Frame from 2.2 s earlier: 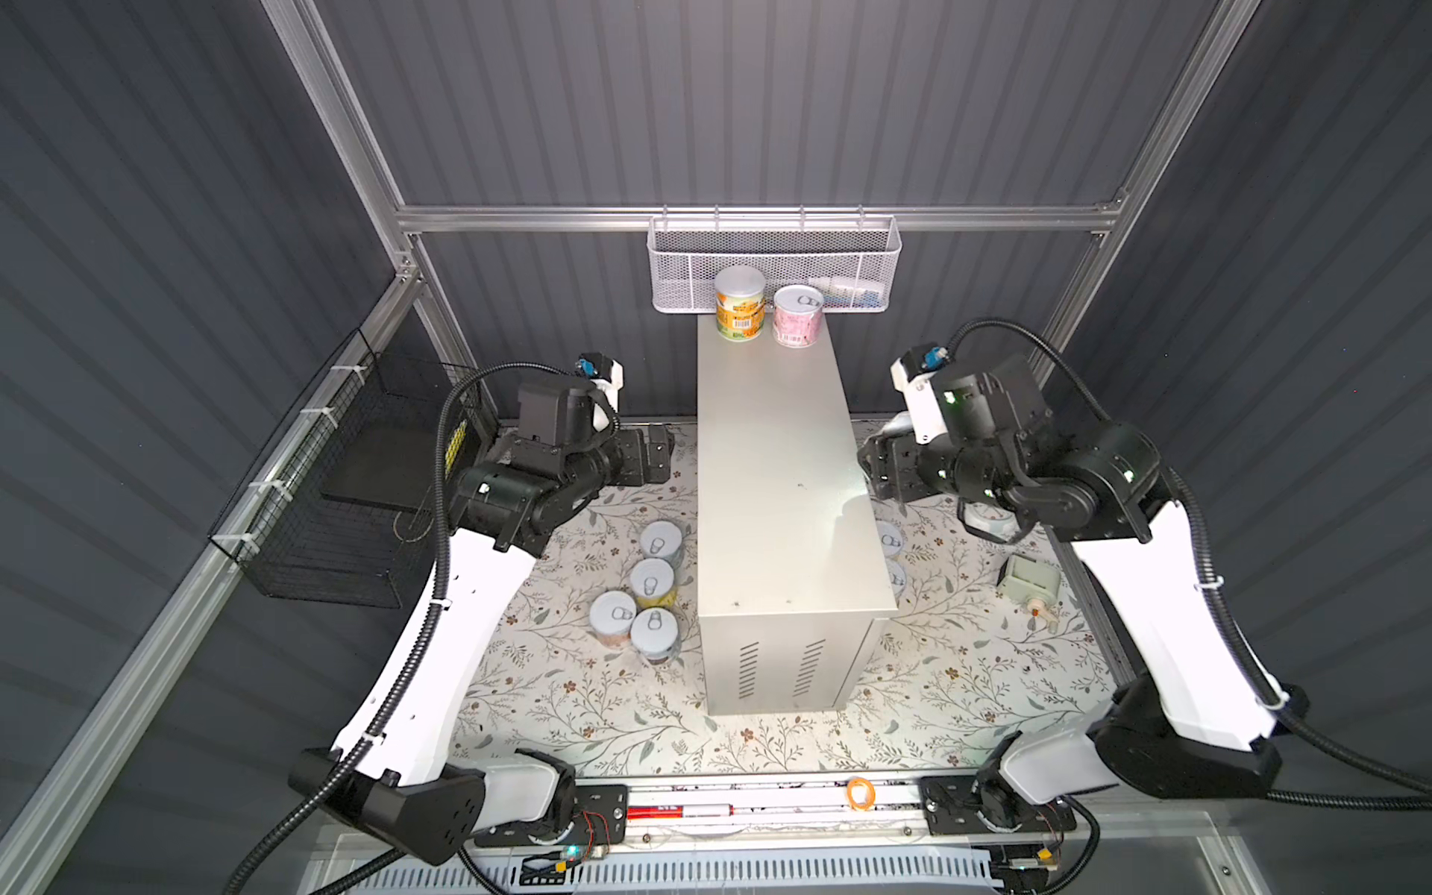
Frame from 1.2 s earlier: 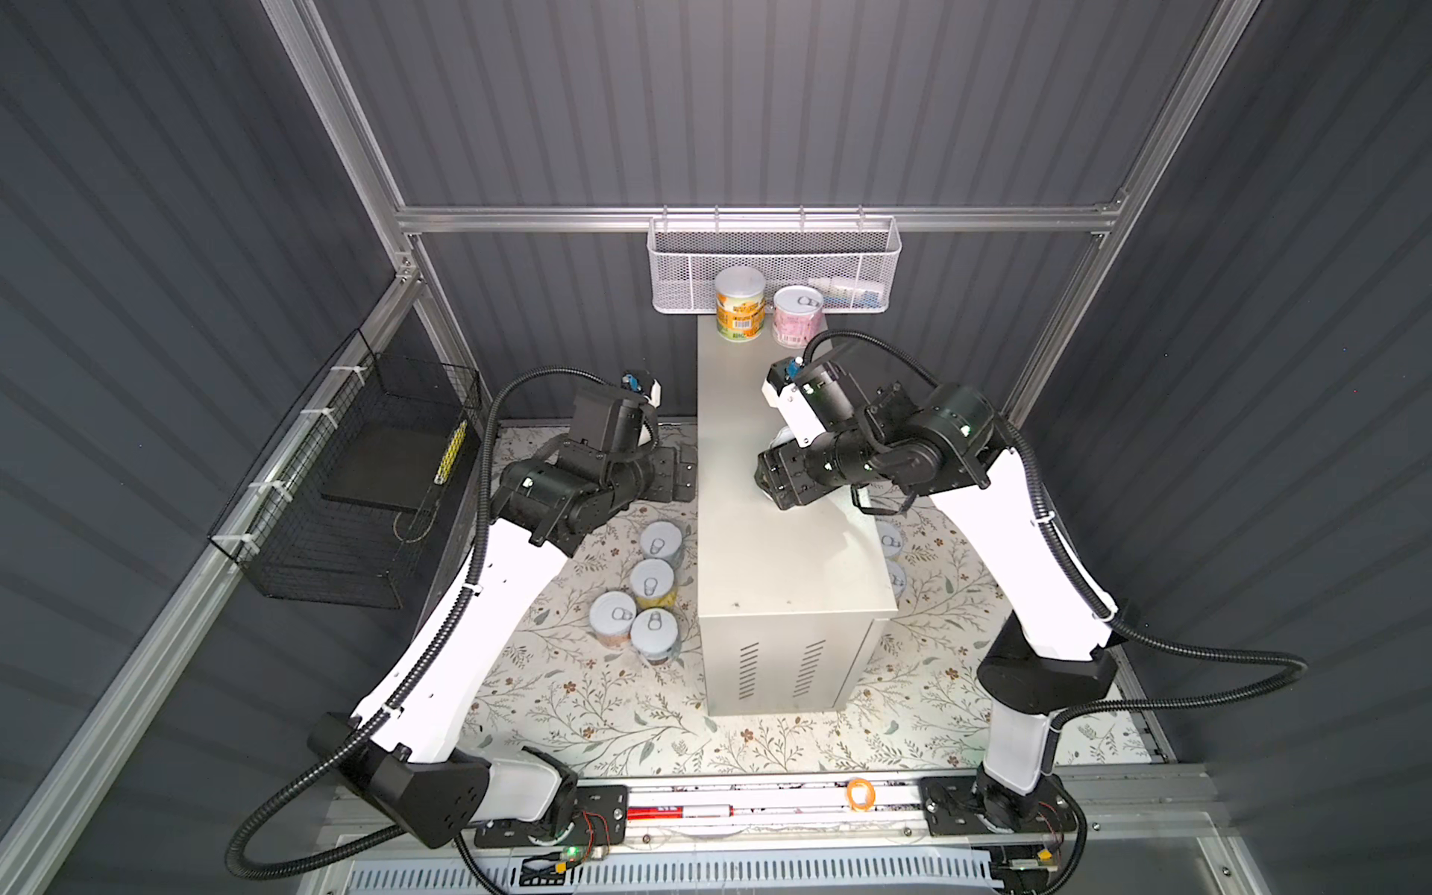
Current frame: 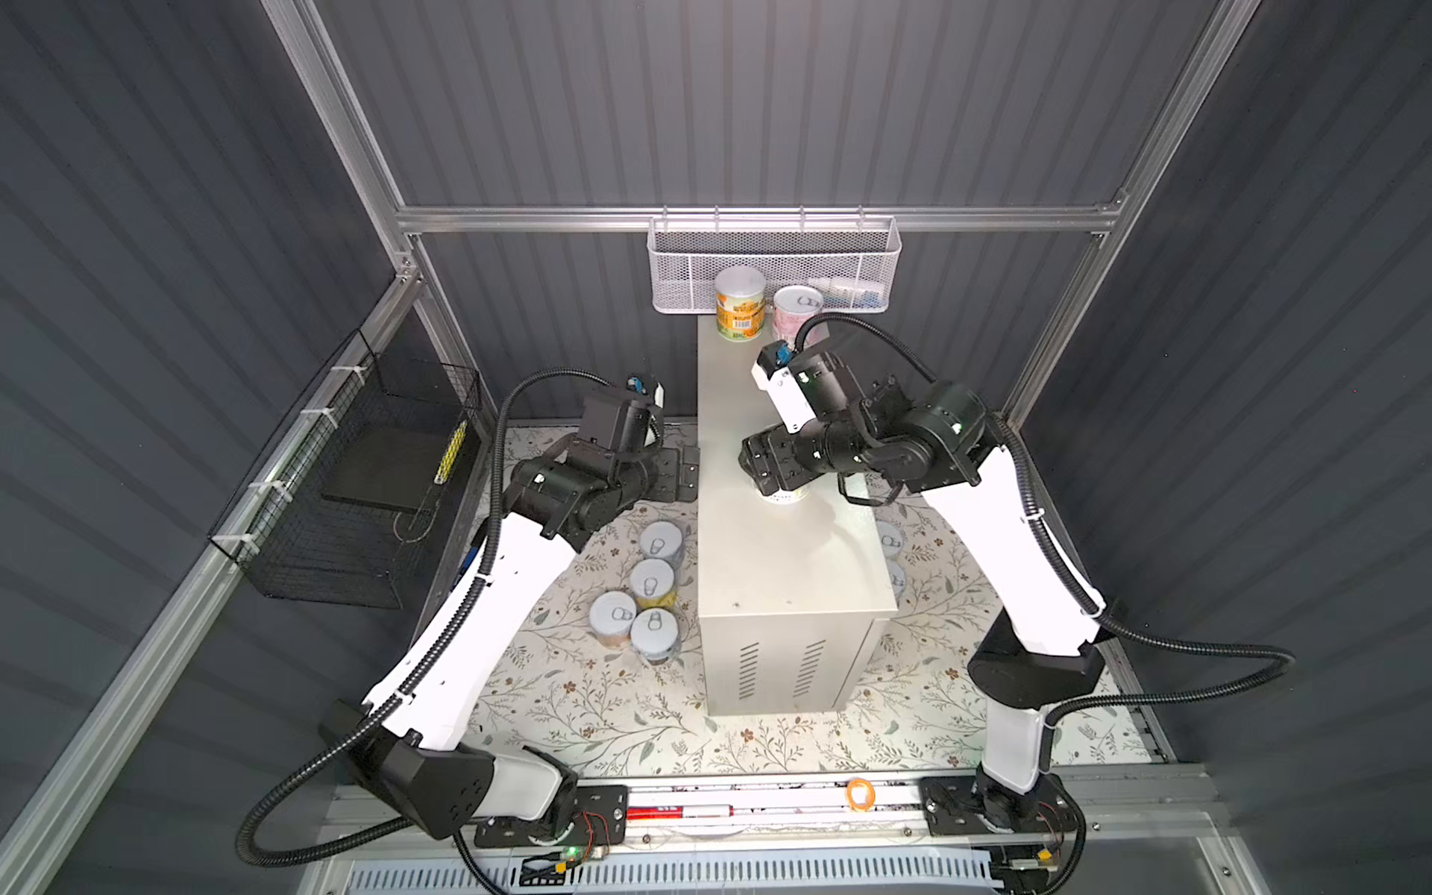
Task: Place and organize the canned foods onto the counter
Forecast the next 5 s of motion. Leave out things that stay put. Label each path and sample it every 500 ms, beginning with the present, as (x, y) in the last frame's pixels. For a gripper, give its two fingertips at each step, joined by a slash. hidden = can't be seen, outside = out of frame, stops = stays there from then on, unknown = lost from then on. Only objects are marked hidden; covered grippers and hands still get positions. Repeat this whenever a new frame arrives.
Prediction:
green-labelled can: (783, 463) (783, 463) (783, 463) (783, 456) (760, 426) (750, 396) (746, 368) (747, 349) stops
robot's left gripper: (634, 457)/(698, 465) (631, 450)/(697, 461) (704, 453)/(774, 485) (731, 463)/(792, 488) (725, 442)/(780, 458) (725, 410)/(777, 423) (717, 373)/(765, 382) (722, 350)/(768, 358) stops
robot's right gripper: (738, 460)/(788, 436) (763, 395)/(820, 370) (869, 440)/(928, 423) (872, 447)/(931, 432) (880, 451)/(936, 442) (867, 450)/(921, 442) (863, 441)/(916, 436) stops

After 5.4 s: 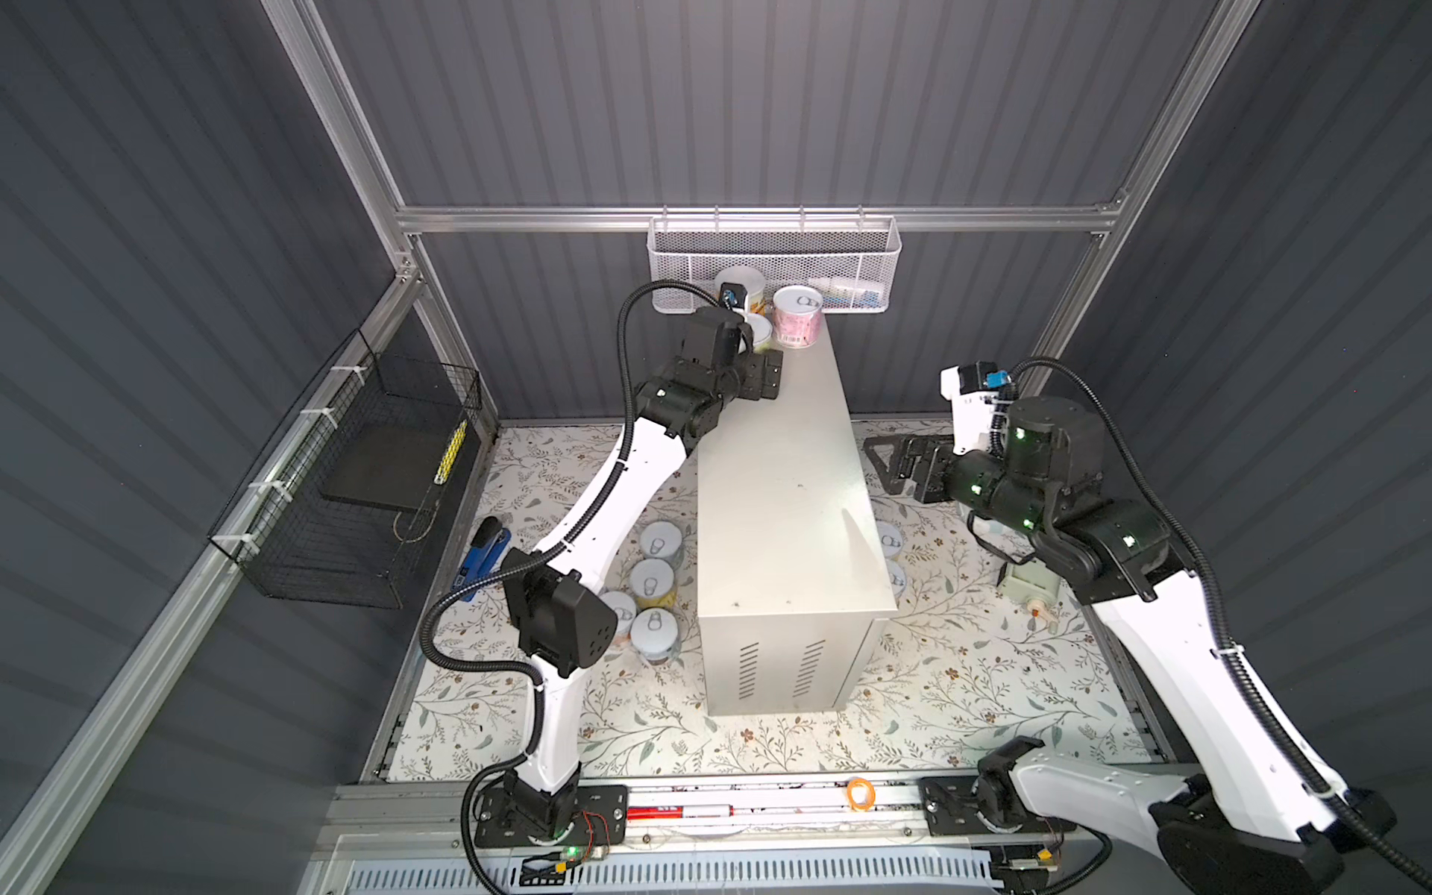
robot's left gripper: (714, 348)/(773, 357) (699, 399)/(762, 418) (548, 449)/(630, 450) (604, 560)/(667, 561) (587, 620)/(647, 615) (621, 628)/(673, 621) (632, 647)/(676, 638) (634, 641)/(681, 631) (635, 635)/(678, 626) (619, 604)/(665, 596) (607, 542)/(658, 536)
robot's right gripper: (866, 442)/(918, 438) (899, 464)/(960, 466) (901, 513)/(958, 526) (879, 540)/(930, 554) (873, 559)/(921, 575) (871, 558)/(919, 574) (869, 558)/(916, 572) (866, 557)/(913, 571) (864, 557)/(910, 571) (875, 557)/(921, 570) (863, 592)/(912, 598)

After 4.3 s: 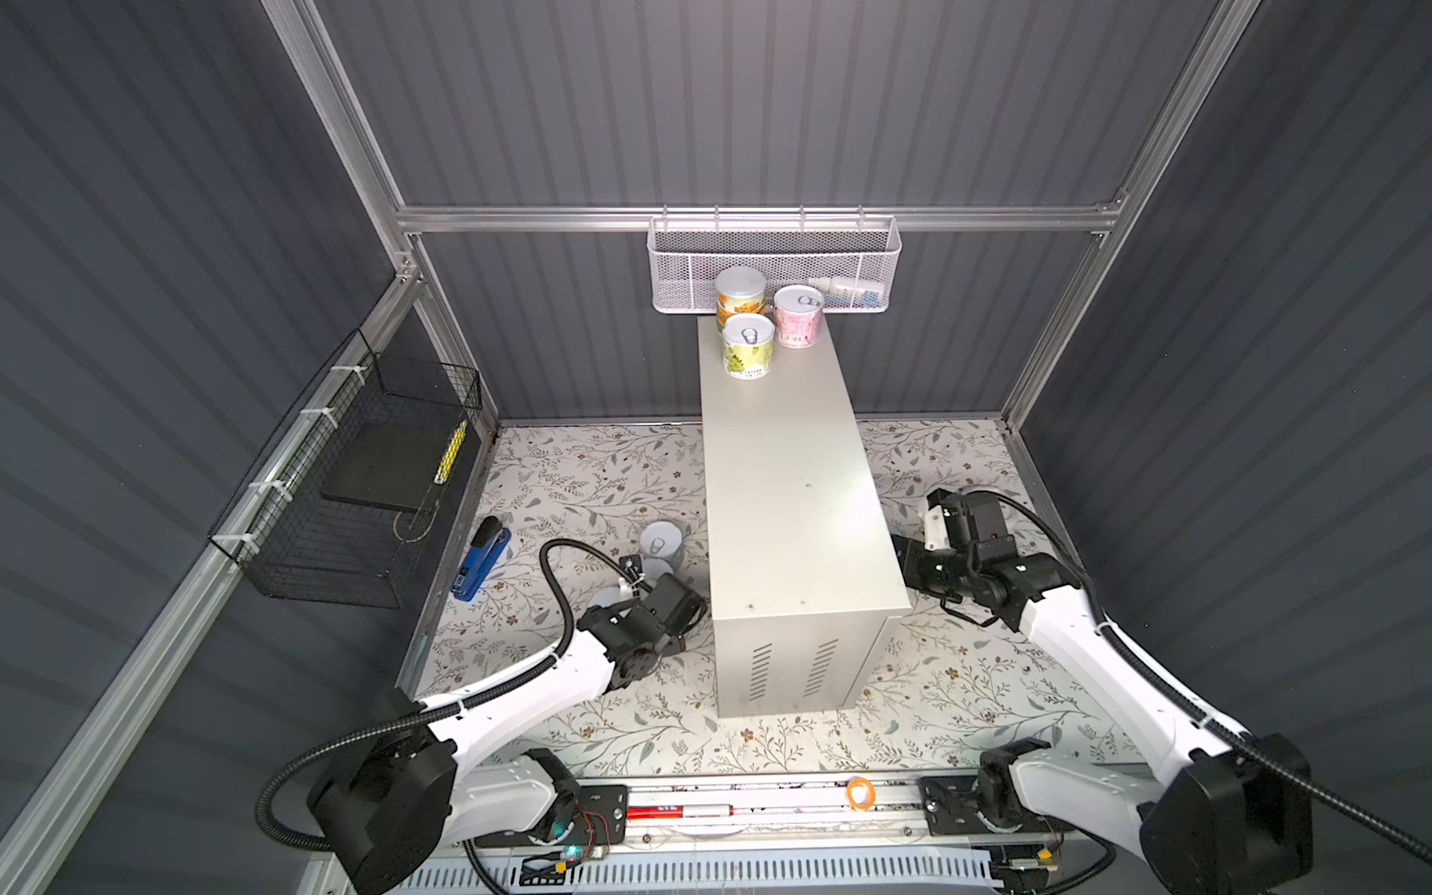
light blue can: hidden hidden hidden hidden hidden (761, 427) (762, 426) (763, 425) (763, 425) (763, 423) (781, 405)
robot's left gripper: (621, 629)/(665, 621) (614, 560)/(664, 554) (605, 528)/(657, 523) (594, 448)/(653, 447) (715, 410)/(766, 422) (743, 408)/(793, 421) (757, 387)/(821, 404) (677, 343)/(751, 358) (619, 432)/(684, 434) (616, 444)/(674, 441) (625, 446)/(681, 442)
robot's right gripper: (868, 553)/(914, 567) (865, 584)/(912, 590) (858, 599)/(907, 604) (866, 592)/(918, 598) (886, 576)/(940, 583) (897, 552)/(954, 557) (897, 503)/(954, 505) (865, 479)/(911, 470) (781, 468)/(825, 450) (747, 447)/(793, 430) (760, 425)/(805, 413)

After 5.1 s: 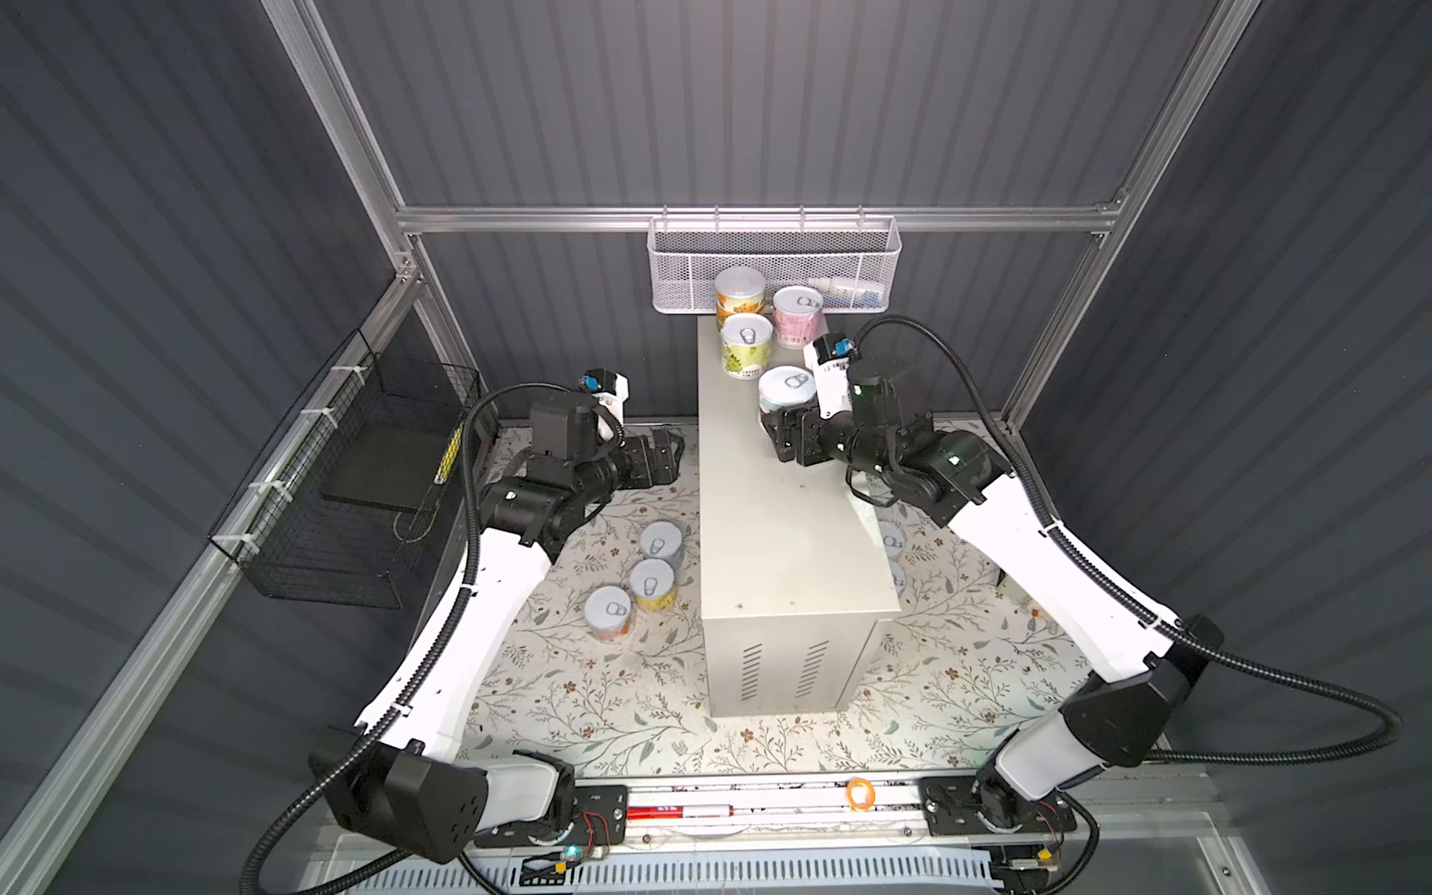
light blue can: (785, 401) (797, 369) (794, 351) stops
robot's left gripper: (626, 446)/(681, 442) (627, 443)/(681, 438) (624, 442)/(678, 437) (624, 445)/(677, 439) (622, 450)/(677, 443) (593, 498)/(651, 488) (554, 604)/(614, 583) (562, 638)/(618, 612) (572, 629)/(626, 603) stops
robot's right gripper: (765, 417)/(809, 407) (775, 383)/(818, 378) (774, 364)/(817, 361) (774, 358)/(817, 356) (775, 361)/(825, 360) (844, 395)/(899, 391) (913, 524)/(969, 535) (891, 570)/(940, 585) (886, 573)/(934, 588) stops

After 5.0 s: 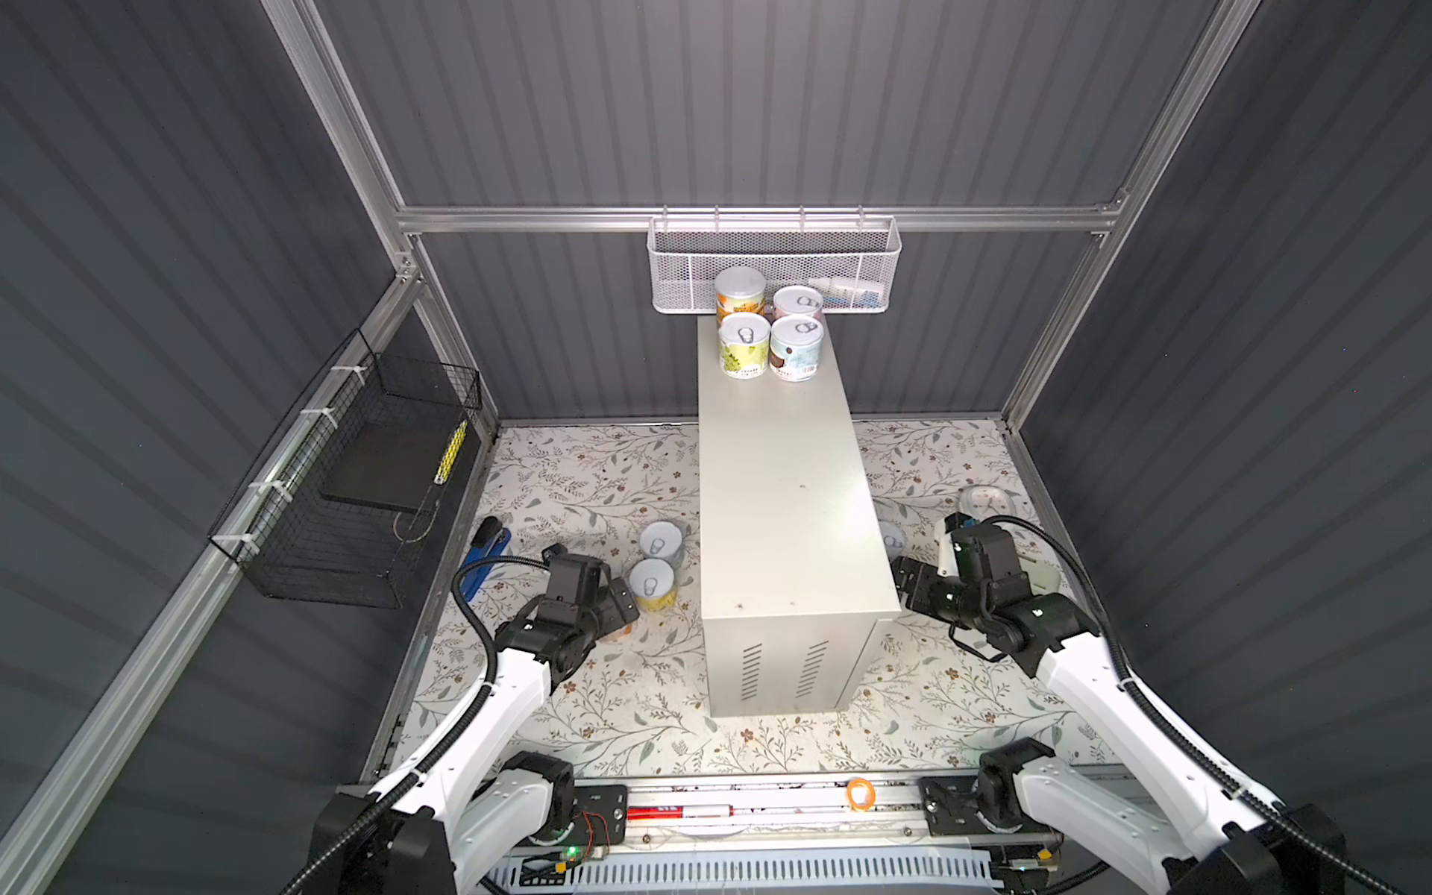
orange and white can: (609, 613) hidden hidden hidden hidden hidden hidden hidden (745, 432) stops
robot's left gripper: (574, 620)/(625, 595) (583, 623)/(632, 601) (581, 633)/(628, 612) (581, 629)/(621, 612) (577, 608)/(620, 593) (575, 455)/(626, 447) (659, 415)/(710, 418) (714, 434)/(765, 445) (715, 418)/(783, 432) (717, 390)/(786, 406) (655, 403)/(715, 412)
robot's right gripper: (880, 570)/(926, 585) (880, 569)/(925, 584) (878, 568)/(924, 583) (877, 566)/(923, 580) (878, 565)/(924, 578) (886, 559)/(932, 572) (910, 542)/(960, 551) (925, 525)/(978, 533) (927, 511)/(981, 518) stops

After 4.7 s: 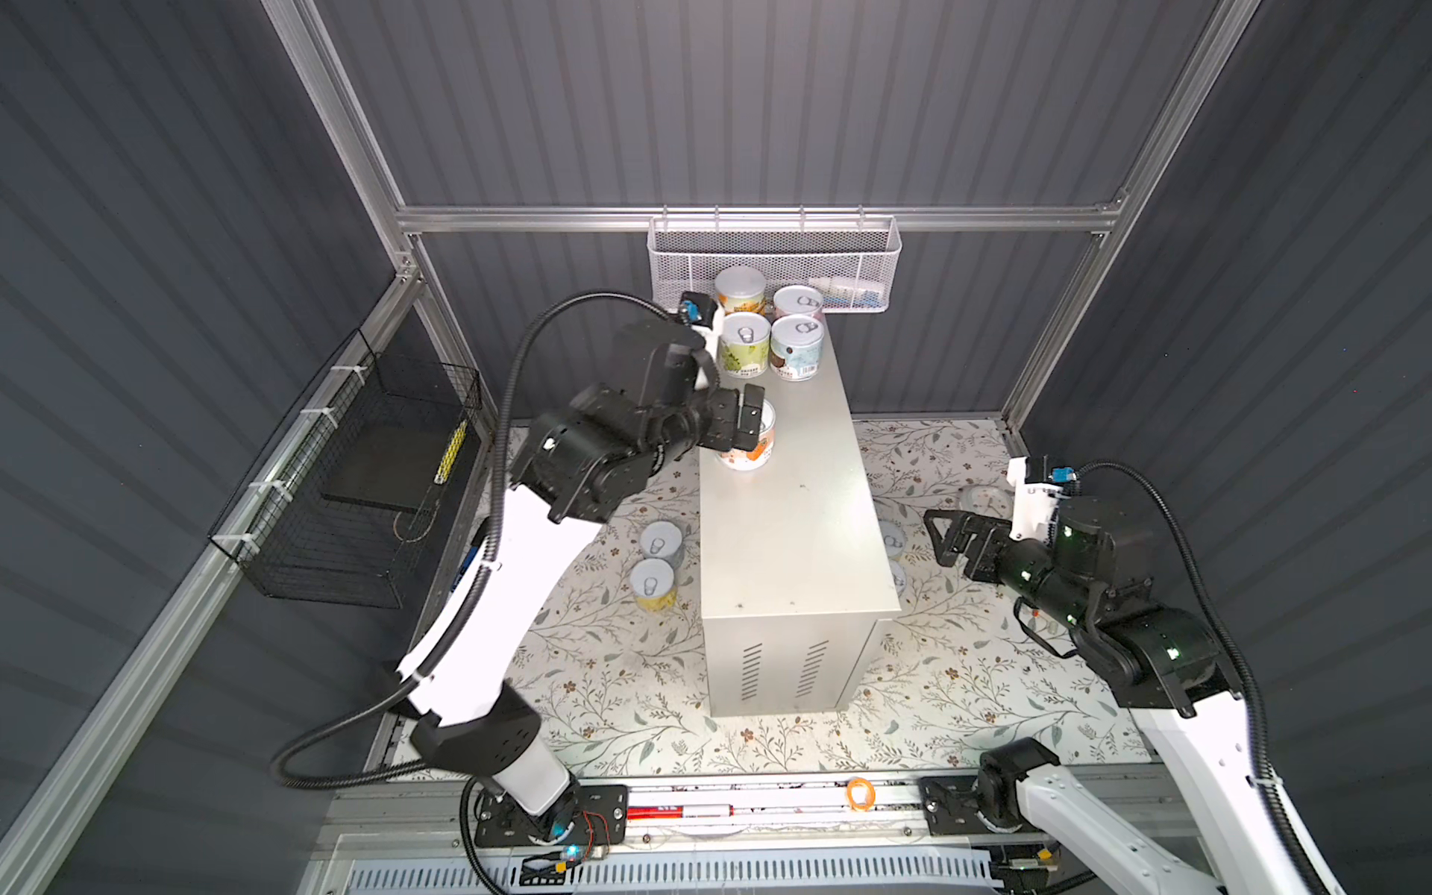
orange and white can: (745, 432) (745, 432) (745, 431) (747, 424) (749, 409) (744, 392) stops
robot's left gripper: (686, 382)/(760, 398) (670, 442)/(715, 450) (695, 461)/(743, 470) (711, 448)/(757, 456) (717, 430)/(764, 439) (707, 407)/(753, 414) (716, 396)/(763, 405) (704, 403)/(767, 416) (607, 443)/(680, 448) (609, 541)/(671, 534) (626, 551)/(684, 541)
robot's right gripper: (926, 512)/(979, 520) (925, 511)/(978, 520) (923, 513)/(976, 522) (919, 520)/(973, 529) (915, 524)/(968, 534) (915, 522)/(969, 533) (913, 521)/(967, 531) (910, 526)/(964, 536) (904, 544)/(956, 557) (881, 557)/(931, 571) (866, 561)/(913, 575)

